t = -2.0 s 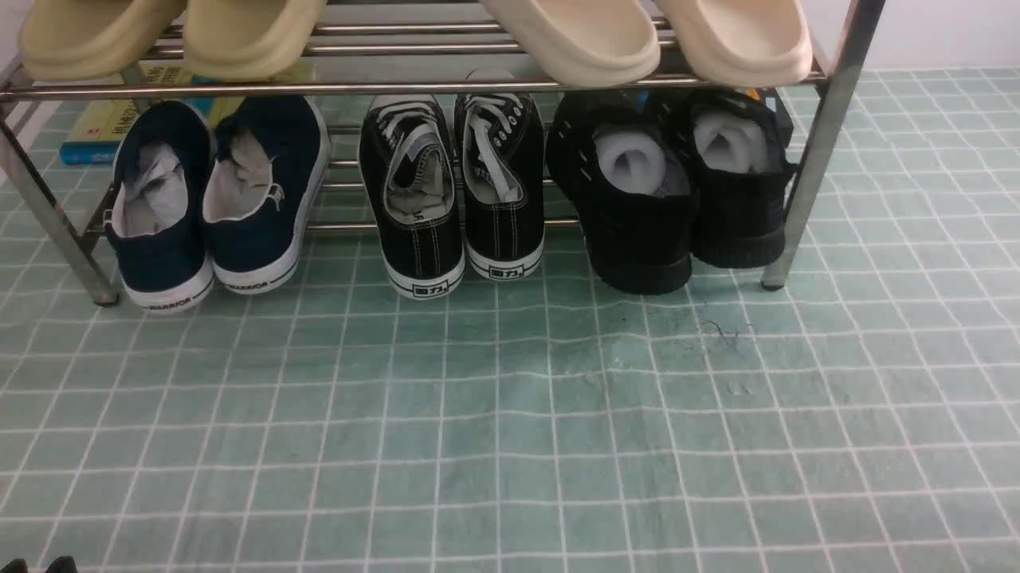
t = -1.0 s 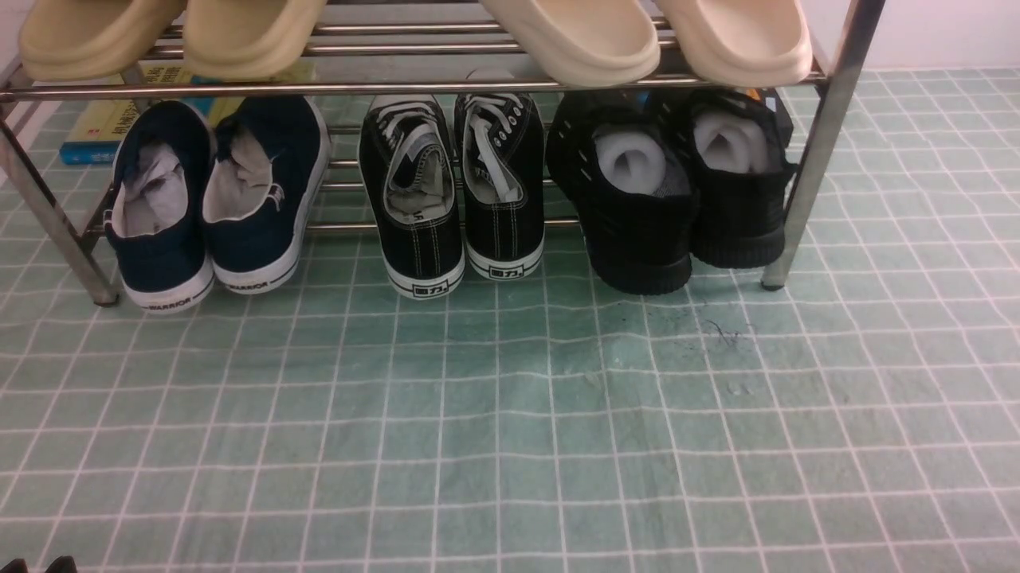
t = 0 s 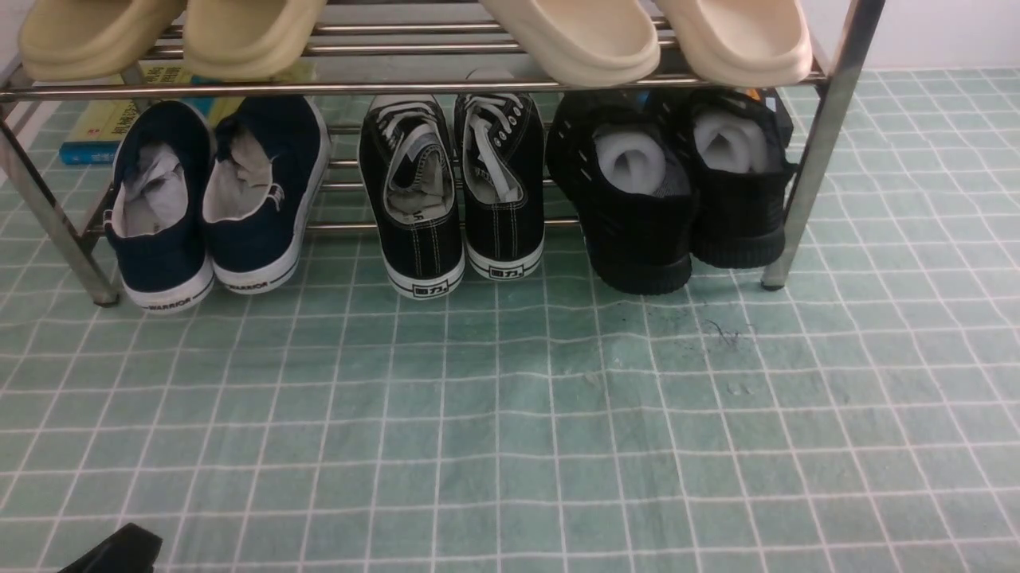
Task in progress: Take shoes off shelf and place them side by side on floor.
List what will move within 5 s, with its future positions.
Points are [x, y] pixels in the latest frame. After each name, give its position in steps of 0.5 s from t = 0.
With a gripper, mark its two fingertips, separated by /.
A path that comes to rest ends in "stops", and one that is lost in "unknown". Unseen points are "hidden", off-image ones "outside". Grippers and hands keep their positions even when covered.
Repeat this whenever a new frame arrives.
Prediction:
navy slip-on shoe: [163, 201] [163, 201] [163, 201] [163, 201] [163, 201] [163, 201] [163, 201] [153, 206] [106, 220] [54, 302] [126, 382]
robot's left gripper: outside/[137, 550] [79, 512]/[80, 505] [92, 479]/[92, 479] outside outside [33, 212]/[54, 197] [101, 231]/[148, 205] [124, 252]/[148, 239] [78, 245]/[83, 242] outside [87, 451]/[94, 449]

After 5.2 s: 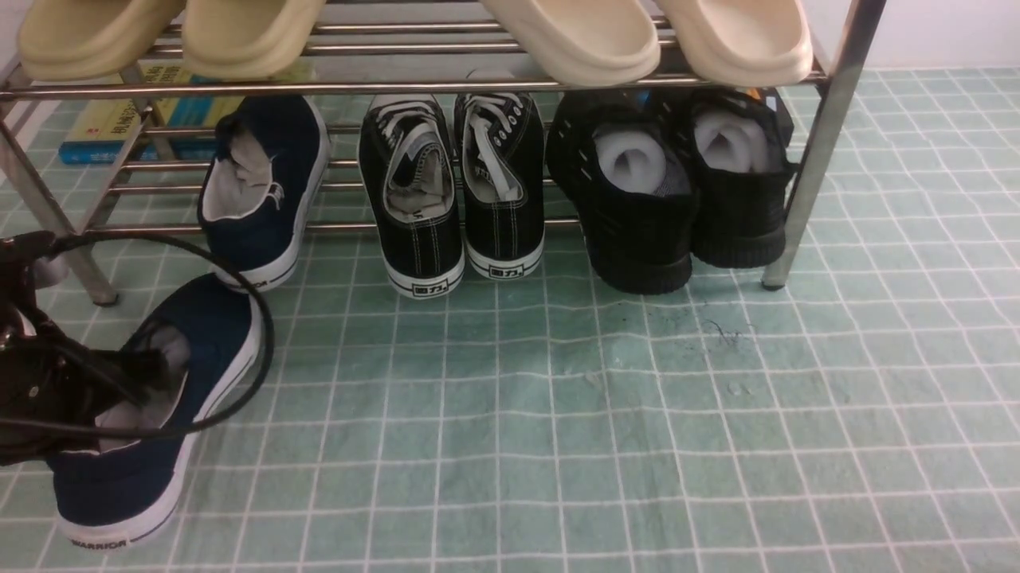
navy slip-on shoe: [155, 414] [135, 415] [115, 417] [114, 423] stops
navy slip-on shoe: [263, 188] [263, 188] [263, 188] [263, 188] [263, 188] [263, 188] [259, 193] [242, 218] [235, 259] [243, 327] [256, 344]
robot's left gripper: [77, 442]/[83, 440] [9, 437]/[16, 435] [37, 449]/[45, 447] [8, 449]/[58, 432] [7, 302]/[9, 301] [173, 244]/[201, 230] [189, 213]/[229, 186] [216, 235]/[219, 233] [131, 287]/[136, 286] [160, 367]/[164, 366] [170, 411]/[175, 409]

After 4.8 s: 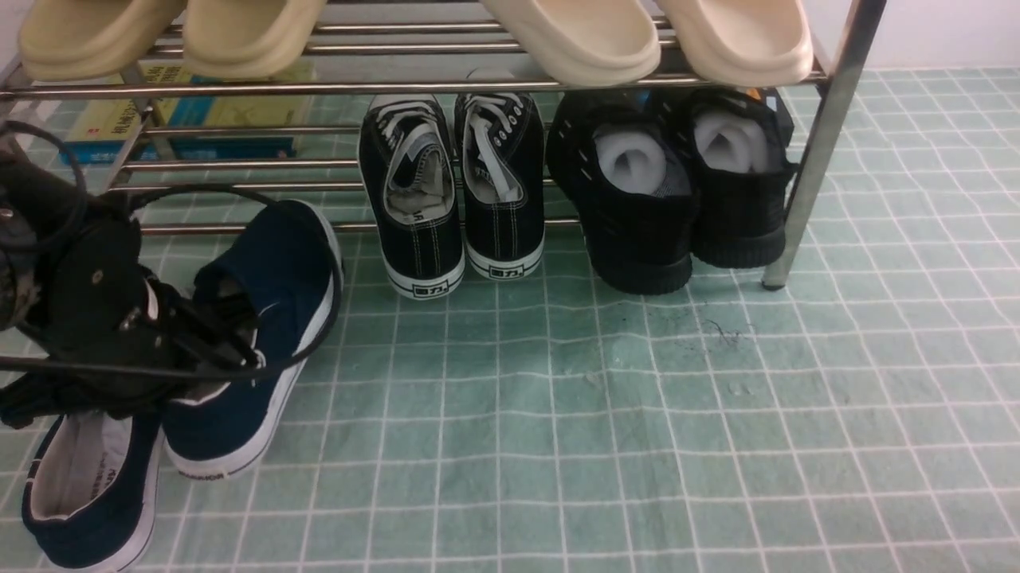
navy slip-on shoe: [252, 341] [263, 350] [233, 404] [227, 365] [234, 376] [239, 395] [234, 411] stops
robot's left gripper: [167, 396]/[172, 394] [187, 421]/[191, 419] [156, 437]/[161, 435] [148, 402]/[153, 399] [167, 416]/[173, 414] [171, 422]/[177, 420] [158, 443]/[202, 428] [45, 337]/[63, 335] outside [23, 559]/[25, 559] [31, 526]/[36, 526]

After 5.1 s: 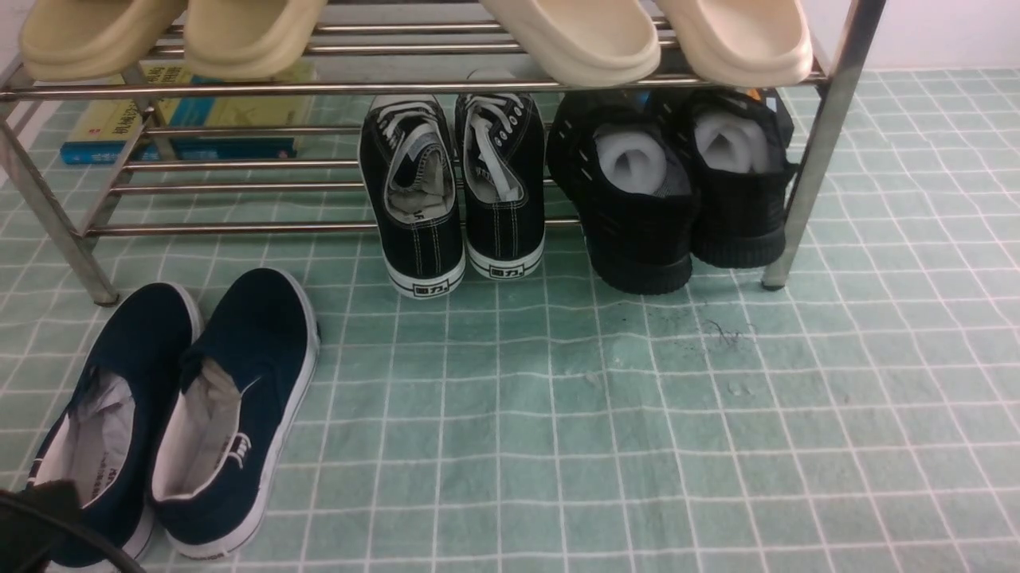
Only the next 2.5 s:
robot's left gripper: [46, 514]/[51, 514] outside outside stops

